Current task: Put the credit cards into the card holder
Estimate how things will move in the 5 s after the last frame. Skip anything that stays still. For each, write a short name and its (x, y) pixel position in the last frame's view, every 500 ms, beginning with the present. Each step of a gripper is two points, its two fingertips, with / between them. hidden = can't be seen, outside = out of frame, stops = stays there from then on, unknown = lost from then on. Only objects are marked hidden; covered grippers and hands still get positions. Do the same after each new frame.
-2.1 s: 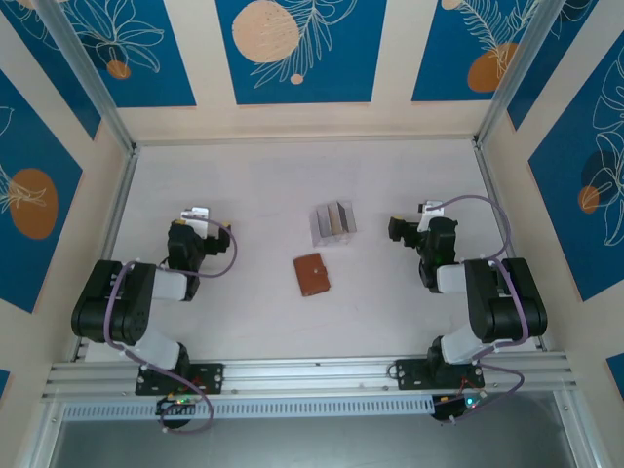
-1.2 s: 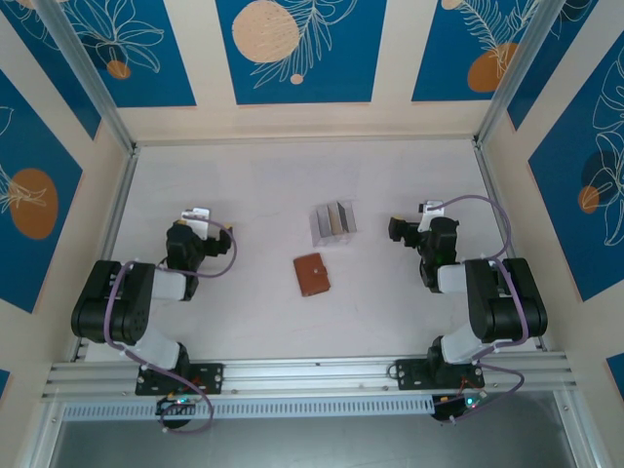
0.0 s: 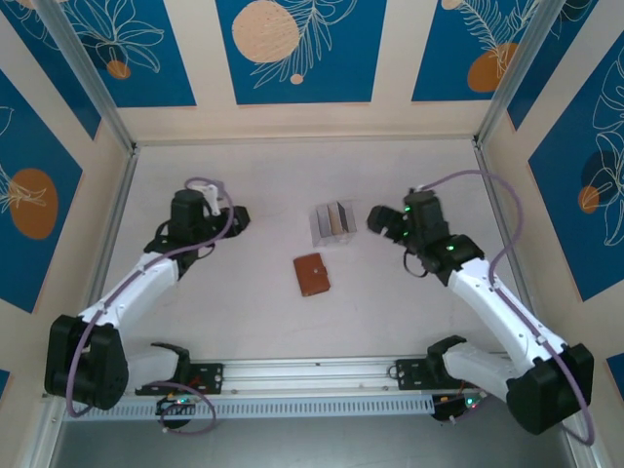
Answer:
robot's left gripper: (239, 215)/(248, 213) (292, 258)/(294, 257) (297, 264)/(297, 264) (297, 265)/(297, 265) (298, 265)/(298, 265) (299, 265)/(299, 265) (303, 267)/(303, 267) stops
robot's right gripper: (378, 215)/(408, 226) (319, 263)/(336, 260) (312, 269)/(325, 266) (310, 271)/(323, 267) (311, 272)/(321, 268) (323, 270)/(324, 270) (343, 276)/(355, 277) (319, 258)/(320, 258) (332, 269)/(333, 269) (329, 271)/(334, 272) (324, 274)/(332, 277)

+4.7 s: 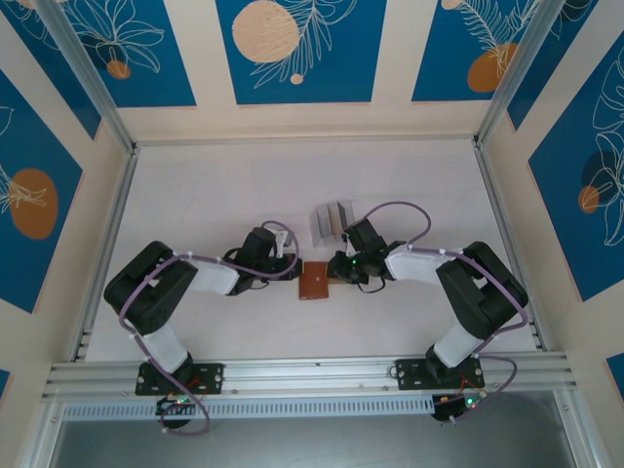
robot's left gripper: (304, 267)/(304, 267) (304, 268)/(304, 268) (301, 274)/(307, 274) (266, 281)/(279, 277) (269, 282)/(276, 281) (282, 289)/(282, 289) (284, 288)/(284, 288) (285, 287)/(285, 287) (285, 287)/(285, 287) (287, 286)/(287, 286) (292, 285)/(292, 285)
robot's right gripper: (328, 273)/(334, 275) (321, 270)/(330, 273) (306, 268)/(316, 271) (298, 271)/(308, 273) (292, 277)/(301, 277) (293, 277)/(303, 277) (306, 269)/(317, 267) (314, 278)/(329, 273) (316, 278)/(331, 272) (320, 277)/(326, 275) (304, 278)/(316, 274)

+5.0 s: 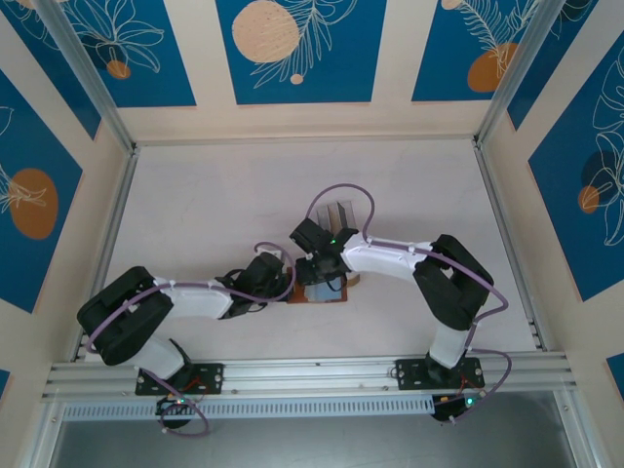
brown leather card holder: (317, 285) (307, 288) (299, 290) stops
robot's left gripper: (292, 285)/(292, 285) (285, 287)/(291, 286) (266, 297)/(280, 296) (256, 296)/(273, 295) (262, 298)/(276, 298) stops
robot's right gripper: (304, 278)/(316, 274) (296, 280)/(316, 279) (282, 273)/(302, 273) (284, 273)/(298, 273) (297, 235)/(313, 232) (303, 225)/(316, 221) (308, 225)/(319, 221) (312, 225)/(320, 223) (317, 222)/(319, 221) (319, 220)/(320, 220) (312, 214)/(313, 213)

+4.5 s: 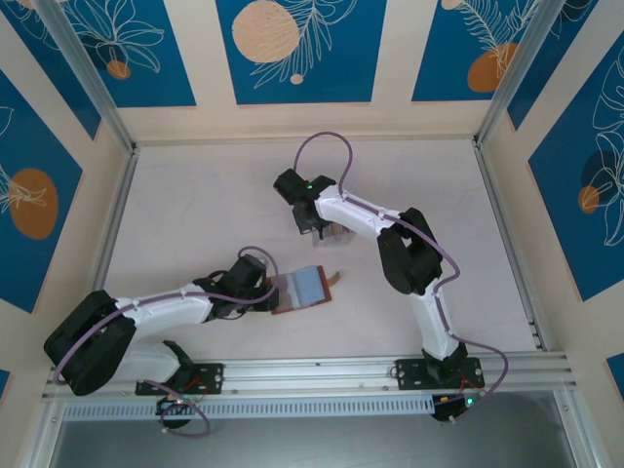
white credit card: hidden hidden hidden (300, 273) (300, 275) (300, 277) (300, 278) (299, 283) (298, 290) (295, 292) (291, 293)
robot's right gripper: (319, 220)/(320, 220) (313, 214)/(314, 214) (316, 241)/(317, 241) (308, 271)/(308, 271) (307, 275)/(307, 274) (307, 277)/(308, 277) (307, 277)/(308, 277) (306, 278)/(306, 278) (305, 288)/(306, 288) (306, 292)/(307, 292) (302, 292)/(302, 292)

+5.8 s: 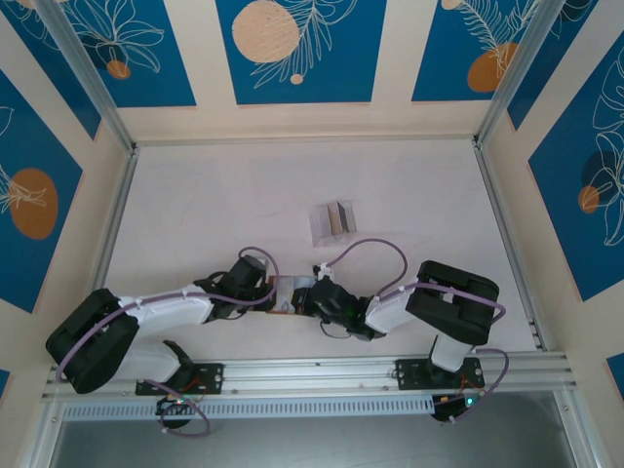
robot's right gripper: (293, 295)/(294, 295) (291, 295)/(299, 296) (298, 288)/(301, 288) (296, 296)/(297, 296) (297, 298)/(298, 298) (298, 295)/(299, 295) (298, 282)/(309, 277) (304, 287)/(316, 282) (306, 286)/(309, 285) (295, 284)/(302, 282) (275, 289)/(289, 286)

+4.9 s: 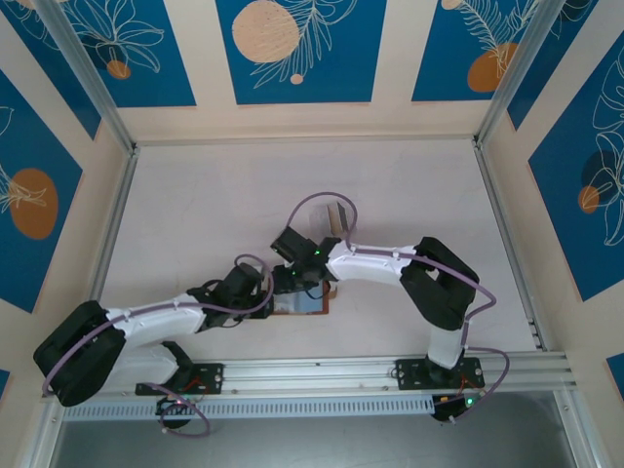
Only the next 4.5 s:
robot's right gripper: (277, 287)/(289, 284) (281, 270)/(296, 268) (287, 288)/(303, 286) (297, 280)/(315, 275) (304, 285)/(317, 280) (309, 283)/(312, 282) (302, 279)/(303, 279) (286, 286)/(298, 285) (273, 281)/(289, 280) (300, 269)/(322, 266)

